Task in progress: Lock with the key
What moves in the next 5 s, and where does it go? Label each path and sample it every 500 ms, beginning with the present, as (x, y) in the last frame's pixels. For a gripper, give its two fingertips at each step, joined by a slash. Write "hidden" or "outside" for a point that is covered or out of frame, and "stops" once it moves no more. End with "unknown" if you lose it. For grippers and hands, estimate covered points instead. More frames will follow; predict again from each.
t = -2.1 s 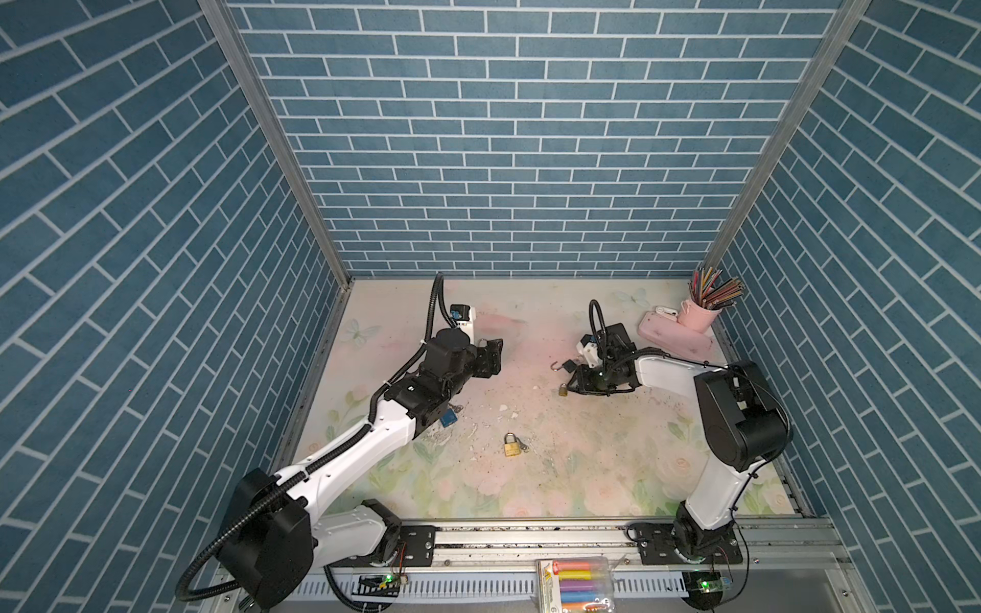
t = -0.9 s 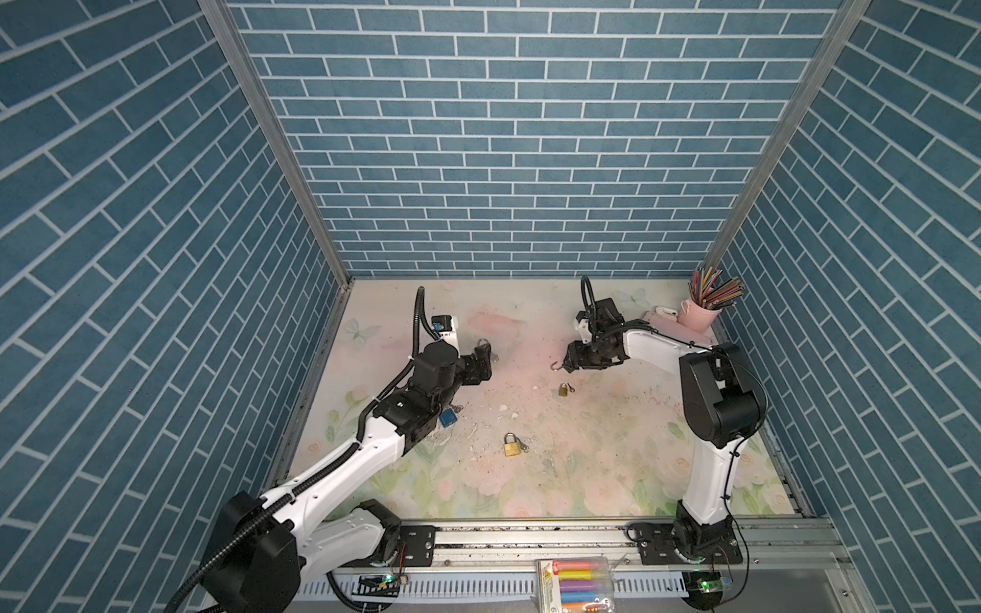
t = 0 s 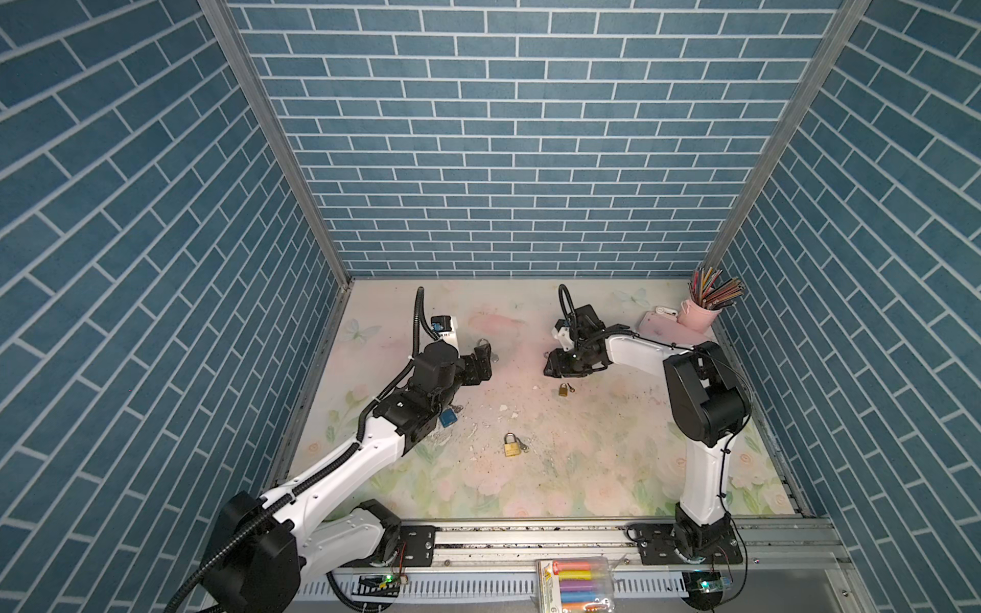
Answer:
black padlock: hidden hidden (549, 359) (549, 359) hidden hidden hidden hidden (549, 311) (538, 361) (539, 384)
robot's left gripper: (456, 349)/(489, 346) (452, 353)/(486, 350) (476, 349)/(505, 343) (529, 338)/(555, 333) (542, 349)/(563, 346) (539, 357)/(559, 356) (539, 357)/(554, 355) (540, 357)/(551, 355) (543, 316)/(556, 318) (523, 357)/(532, 368) (533, 372)/(538, 386)
robot's right gripper: (544, 373)/(558, 373) (535, 366)/(548, 365) (581, 365)/(596, 365) (601, 386)/(617, 387) (605, 391)/(621, 392) (603, 392)/(619, 393) (602, 394)/(618, 394) (602, 393)/(618, 394) (618, 338)/(634, 340) (591, 359)/(601, 357) (556, 390)/(565, 386)

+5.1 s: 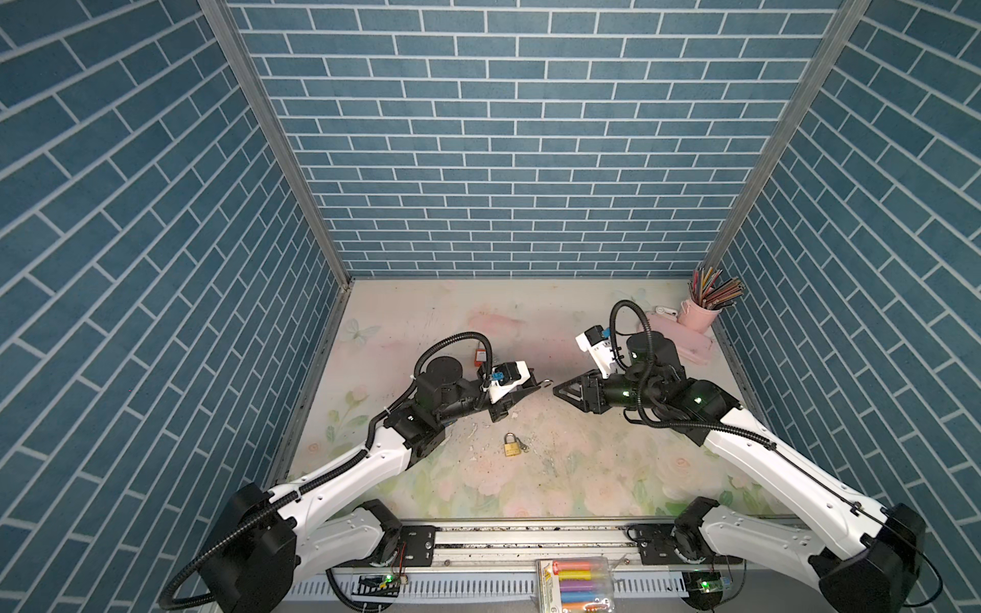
robot's left gripper: (534, 372)/(540, 387) (542, 381)/(546, 397) (542, 396)/(543, 412) (543, 397)/(544, 413) (542, 393)/(543, 409) (541, 389)/(543, 404) (541, 387)/(544, 402) (539, 383)/(542, 398) (539, 382)/(543, 396) (542, 389)/(544, 405) (542, 391)/(544, 407)
robot's right gripper: (554, 390)/(563, 386) (555, 378)/(565, 375) (560, 393)/(568, 391) (552, 407)/(559, 406) (552, 401)/(561, 402) (547, 402)/(556, 406) (545, 402)/(552, 407) (548, 402)/(556, 407) (541, 403)/(548, 408) (546, 392)/(553, 396) (546, 389)/(551, 392)

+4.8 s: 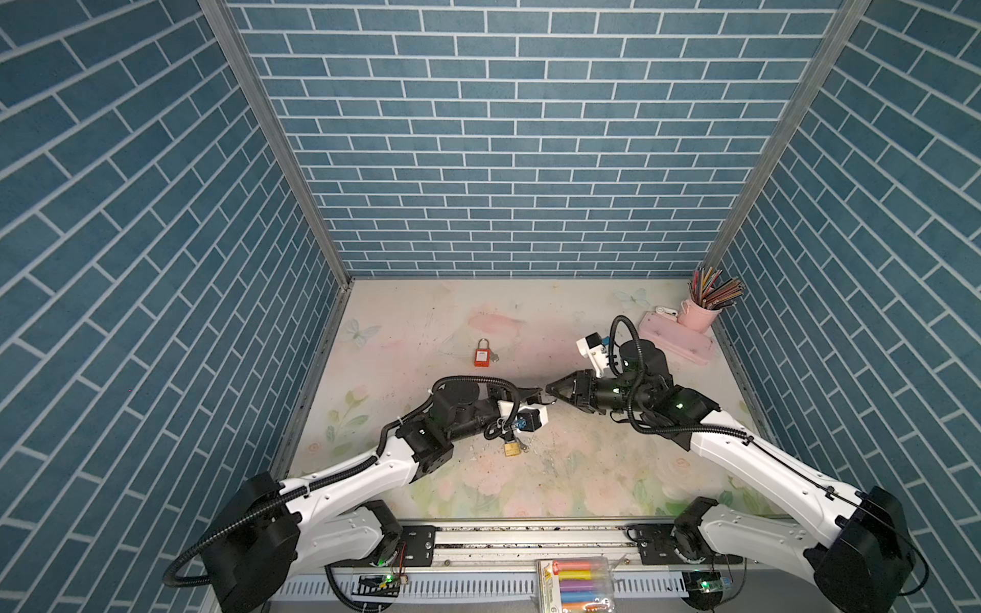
black padlock: (543, 397) (541, 394) (541, 394) (541, 399) (541, 400) (541, 399) (542, 393) (543, 386) (517, 350) (503, 339) (502, 351)
robot's left gripper: (542, 392)/(544, 407) (540, 389)/(543, 404) (540, 389)/(543, 404) (542, 396)/(544, 412) (543, 399)/(544, 414) (542, 398)/(544, 413) (542, 395)/(544, 410) (545, 385)/(549, 400) (522, 358)/(532, 369) (493, 335)/(504, 333) (498, 352)/(505, 343)
robot's right gripper: (546, 389)/(552, 392) (547, 391)/(549, 392) (548, 393)/(548, 393) (547, 401)/(548, 401) (546, 404)/(546, 404) (543, 404)/(544, 404) (541, 401)/(541, 401) (548, 389)/(549, 388) (578, 368)/(586, 360) (559, 391)/(567, 385) (527, 380)/(535, 376)

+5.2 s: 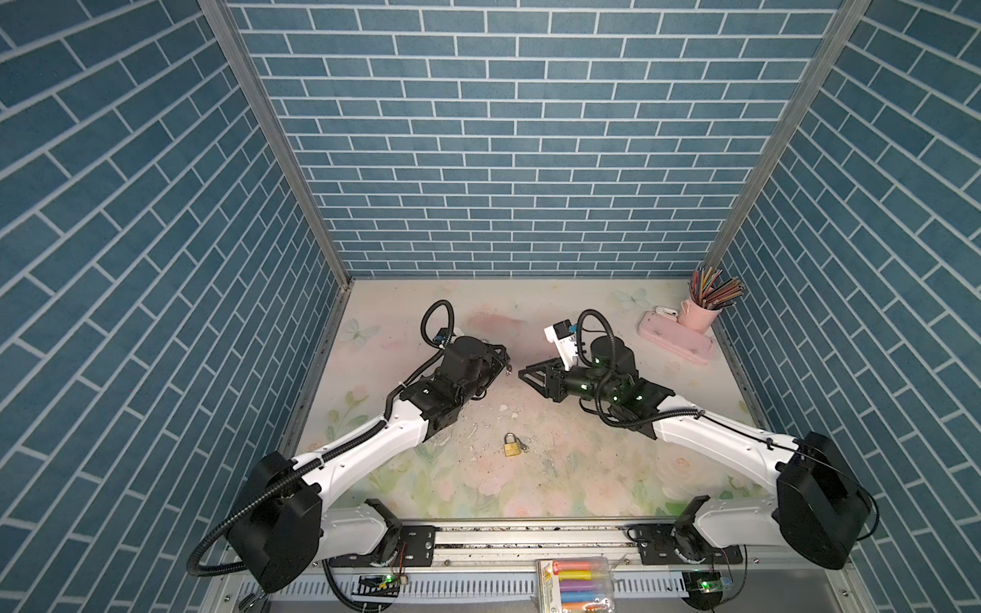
black padlock: (504, 357) (503, 357) (503, 358) (503, 359) hidden hidden hidden hidden hidden hidden (532, 363)
small silver key: (510, 368) (510, 367) (508, 366) (507, 371) (521, 372) (549, 366) (561, 370) (564, 372) (564, 372) (556, 372) (545, 371)
robot's left gripper: (496, 357)/(503, 347) (496, 357)/(503, 347) (498, 358)/(504, 348) (489, 355)/(496, 345) (466, 336)/(475, 328) (520, 344)/(532, 344) (528, 351)/(538, 358) (533, 357)/(541, 364) (526, 354)/(540, 364) (498, 310)/(524, 319) (470, 320)/(499, 327)
robot's right gripper: (519, 374)/(526, 370) (511, 371)/(515, 369) (508, 368)/(510, 367) (509, 369)/(509, 369) (521, 379)/(522, 379) (555, 368)/(555, 368) (567, 372)/(567, 372) (569, 374)/(569, 374) (569, 375)/(569, 376) (564, 377)/(564, 377) (548, 368)/(548, 368)

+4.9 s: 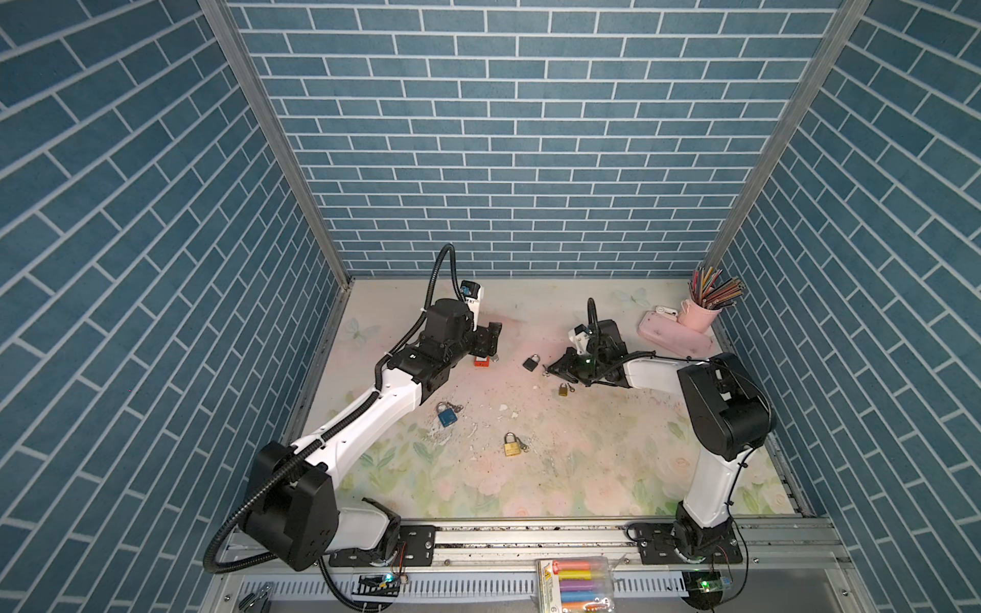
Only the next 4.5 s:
robot's left gripper: (471, 318)/(500, 325) (468, 318)/(497, 325) (467, 318)/(496, 324) (466, 317)/(495, 323) (460, 310)/(490, 316) (367, 329)/(408, 320) (332, 396)/(366, 375) (359, 376)/(393, 365) (384, 360)/(418, 358) (387, 359)/(420, 358)
robot's right gripper: (549, 369)/(549, 370) (545, 369)/(545, 369) (543, 367)/(544, 368) (540, 363)/(544, 367) (545, 355)/(554, 360) (599, 319)/(626, 320) (676, 386)/(709, 395) (681, 378)/(712, 388) (658, 359)/(691, 364) (651, 357)/(688, 360)

